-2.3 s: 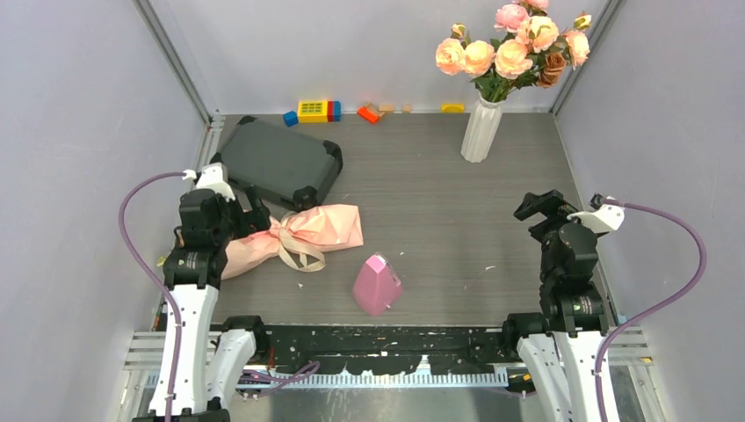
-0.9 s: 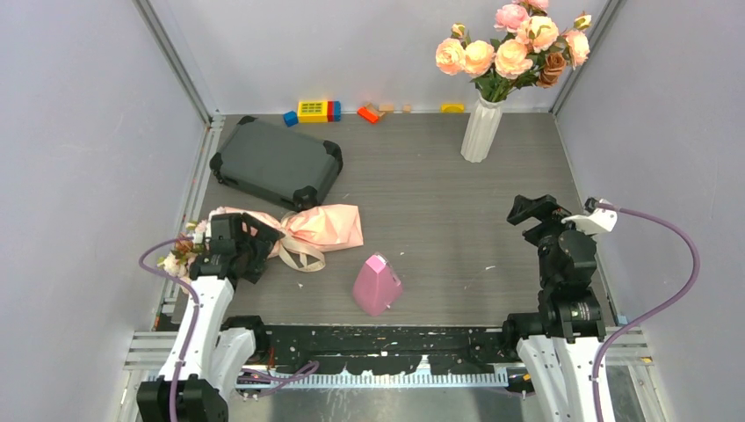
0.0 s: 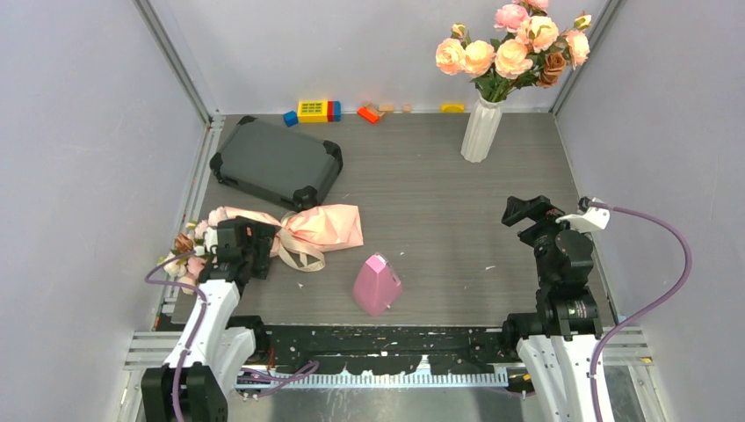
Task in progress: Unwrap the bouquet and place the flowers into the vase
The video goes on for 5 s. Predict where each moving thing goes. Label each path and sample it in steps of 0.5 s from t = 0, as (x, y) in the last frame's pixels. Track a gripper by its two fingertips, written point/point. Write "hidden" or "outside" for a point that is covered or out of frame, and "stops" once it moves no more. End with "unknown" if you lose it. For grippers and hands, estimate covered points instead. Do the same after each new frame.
bouquet wrapped in peach paper: (263, 239) (263, 238) (262, 236) (255, 239) (245, 218) (301, 179) (399, 168) (408, 180) (405, 196) stops
cream ribbon: (296, 245) (296, 245) (295, 245) (285, 251) (275, 240) (308, 209) (392, 201) (403, 202) (409, 217) stops
pink wedge-shaped object: (377, 286) (377, 286) (377, 286) (377, 286) (377, 286) (379, 287) (390, 294) stops
robot's left gripper: (270, 259)/(276, 228) (267, 258)/(275, 226) (268, 248)/(273, 234) (262, 244)/(262, 243) (251, 227)/(251, 226) (304, 184)/(305, 184) (391, 171)/(391, 171) (403, 175)/(404, 175) (399, 194)/(404, 195) (368, 188)/(393, 196) (340, 231)/(366, 233)
robot's right gripper: (511, 198)/(541, 215) (509, 198)/(538, 215) (508, 198)/(538, 214) (507, 198)/(536, 213) (502, 199)/(531, 214) (498, 198)/(527, 211) (498, 198)/(528, 211) (487, 201)/(515, 212) (471, 209)/(496, 219) (462, 213)/(486, 226) (444, 223)/(465, 239)

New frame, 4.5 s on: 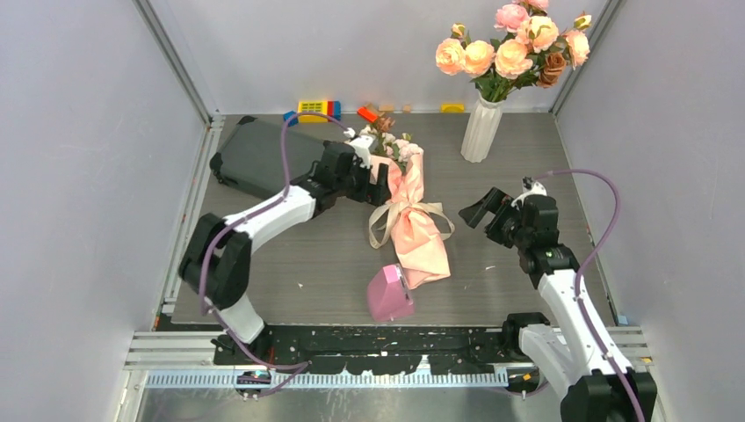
robot's left gripper: (364, 187)/(390, 195) (340, 236)/(366, 236) (363, 239)/(376, 238) (374, 239)/(375, 239) (368, 205)/(369, 205) (357, 192)/(357, 192) (337, 185)/(355, 185) (361, 217)/(372, 218) (377, 223)/(383, 226) (381, 228)/(389, 231) (381, 225)/(393, 230)
robot's right gripper: (461, 213)/(485, 226) (443, 223)/(464, 240) (441, 225)/(461, 242) (441, 226)/(462, 244) (440, 224)/(461, 241) (437, 223)/(458, 239) (435, 218)/(457, 230) (435, 213)/(457, 225) stops

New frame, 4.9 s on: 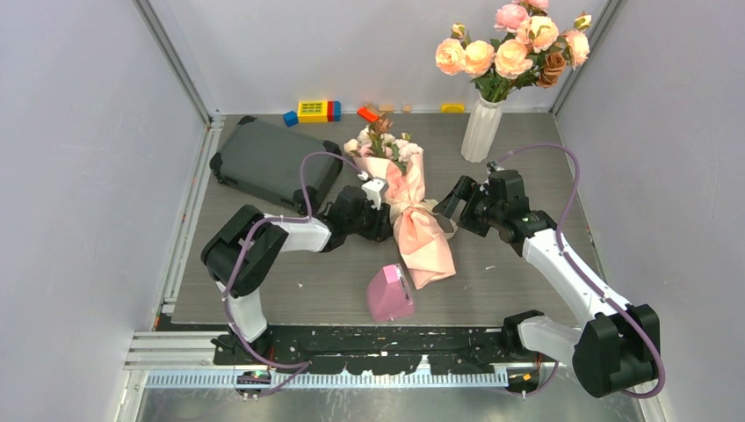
cream ribbon: (416, 213) (417, 212) (418, 211) (419, 210) (420, 209) (419, 207) (418, 205) (413, 203) stops
robot's left gripper: (382, 225)/(393, 230) (382, 220)/(395, 227) (384, 218)/(397, 226) (388, 214)/(401, 223) (394, 221)/(395, 221) (386, 210)/(386, 211) (382, 211)/(383, 211) (382, 204)/(383, 204) (374, 200)/(375, 200) stops
robot's right gripper: (434, 210)/(457, 222) (434, 211)/(456, 223) (432, 213)/(454, 224) (431, 213)/(453, 224) (430, 213)/(452, 224) (428, 216)/(450, 226) (429, 223)/(452, 232) (422, 229)/(443, 234) (402, 219)/(424, 223) (446, 200)/(465, 210) (435, 214)/(452, 224)

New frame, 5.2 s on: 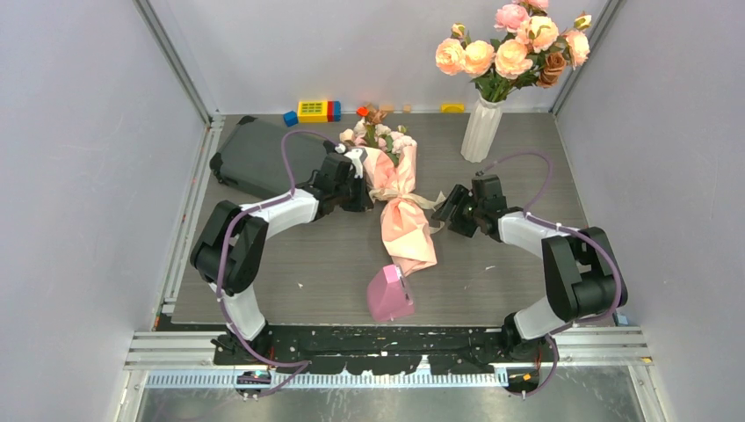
robot's right gripper: (433, 216)/(449, 226) (437, 224)/(437, 224) (433, 173)/(433, 173) (419, 160)/(432, 164) (435, 167)/(459, 177) (438, 199)/(456, 208) (431, 229)/(446, 239) (427, 219)/(438, 226) (433, 190)/(433, 190) (422, 182)/(423, 182) (428, 174)/(446, 179)

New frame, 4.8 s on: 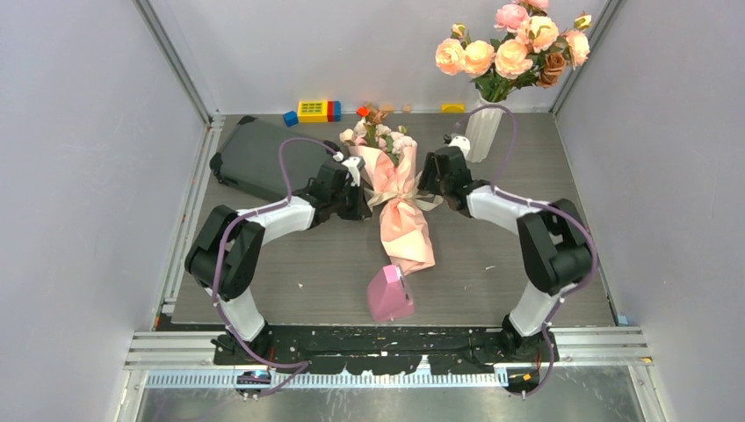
robot's left gripper: (370, 213)/(371, 213) (370, 214)/(371, 214) (370, 216)/(371, 216) (370, 216)/(371, 216) (370, 216)/(371, 216) (370, 217)/(370, 217) (365, 215)/(365, 215) (362, 214)/(363, 214) (354, 216)/(355, 216) (349, 217)/(350, 217) (345, 220)/(346, 220)
robot's right gripper: (422, 179)/(439, 182) (436, 199)/(450, 206) (431, 207)/(441, 216) (432, 198)/(439, 209) (429, 199)/(431, 204) (434, 206)/(434, 206) (446, 208)/(446, 208) (449, 206)/(449, 206) (453, 207)/(453, 207) (460, 210)/(460, 210) (466, 212)/(466, 212)

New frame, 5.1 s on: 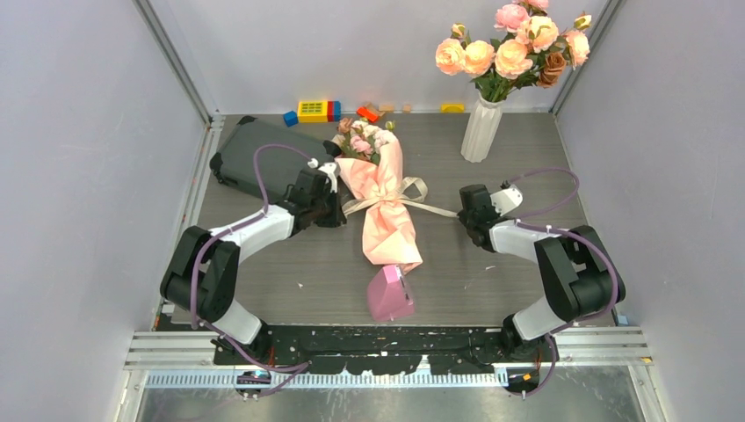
robot's left gripper: (343, 220)/(344, 220) (340, 218)/(341, 218) (340, 218)/(341, 218) (337, 220)/(337, 220) (330, 215)/(330, 214) (320, 210)/(320, 210) (306, 207)/(307, 207) (293, 206)/(293, 206) (284, 205)/(285, 205) (266, 204)/(266, 204) (251, 208)/(251, 207)
robot's right gripper: (470, 213)/(470, 213) (485, 215)/(485, 215) (496, 215)/(496, 215) (509, 220)/(509, 220) (514, 221)/(514, 221) (524, 223)/(524, 223) (535, 223)/(535, 223) (549, 229)/(549, 229) (559, 232)/(559, 232) (562, 233)/(562, 233) (567, 233)/(567, 233)

